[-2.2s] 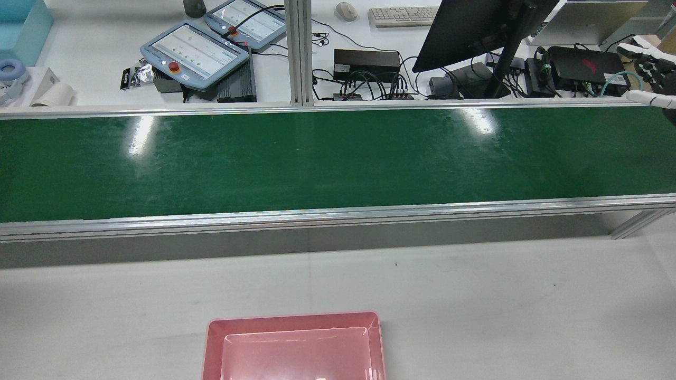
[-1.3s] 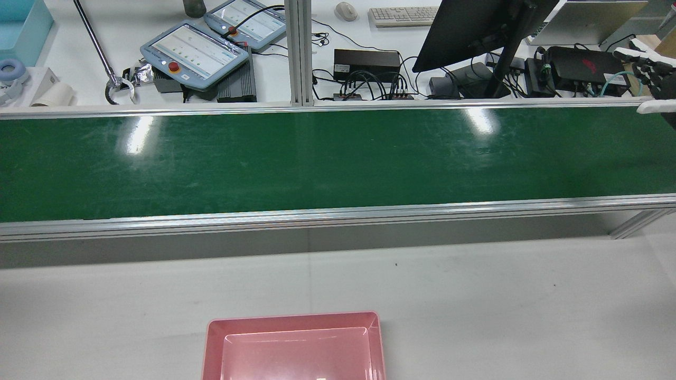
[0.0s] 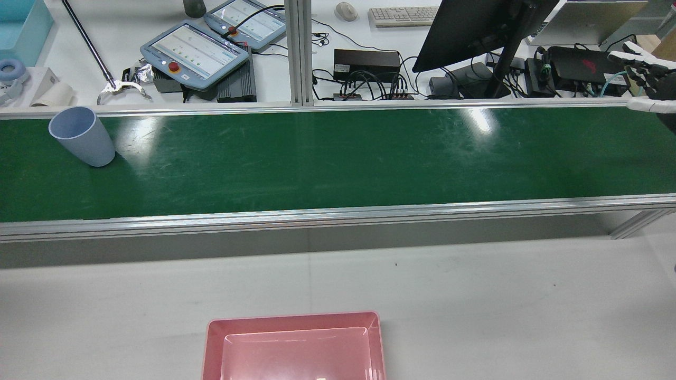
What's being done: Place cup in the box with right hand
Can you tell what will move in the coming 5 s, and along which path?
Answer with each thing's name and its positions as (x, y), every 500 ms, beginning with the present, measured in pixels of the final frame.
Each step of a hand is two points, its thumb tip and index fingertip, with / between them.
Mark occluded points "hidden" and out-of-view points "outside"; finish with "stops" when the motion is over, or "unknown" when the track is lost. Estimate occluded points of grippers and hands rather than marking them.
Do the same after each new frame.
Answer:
light blue plastic cup: (82, 136) (142, 134) (205, 132) (266, 130) (325, 129) (383, 127) (440, 126) (491, 125) (541, 124) (584, 120) (607, 112)
five-fingered robot hand: (627, 105)/(609, 54) (628, 119)/(605, 63) (622, 129)/(598, 73) (615, 133)/(590, 79) (600, 128)/(582, 79) (590, 125)/(576, 79) (589, 129)/(575, 82) (589, 133)/(573, 86) (586, 134)/(571, 89) (581, 130)/(572, 93) (591, 131)/(582, 96)

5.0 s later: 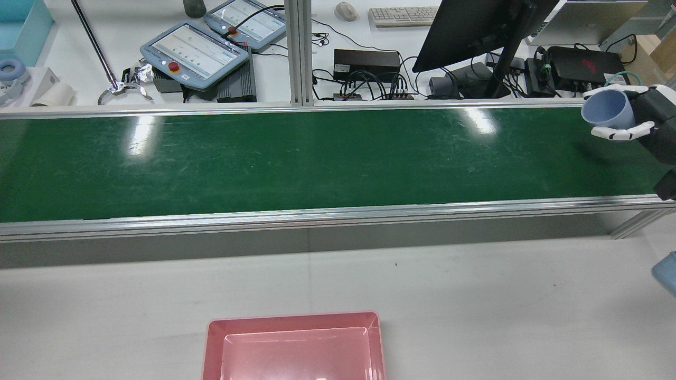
light blue plastic cup: (608, 111) (531, 139) (453, 167) (369, 257) (331, 321) hidden hidden hidden hidden hidden hidden
metal reacher tool with claw: (107, 63) (107, 63) (107, 63) (107, 63) (107, 63) (107, 63) (107, 63) (107, 63) (105, 62) (88, 44) (56, 11)
five-fingered robot hand: (591, 131)/(583, 96) (515, 167)/(497, 125) (439, 204)/(411, 153) (360, 297)/(325, 241) (320, 371)/(281, 296) (342, 355)/(304, 282) (442, 248)/(415, 183) (543, 142)/(525, 84) (611, 88)/(597, 31) (629, 98)/(608, 39) (626, 103)/(601, 44)

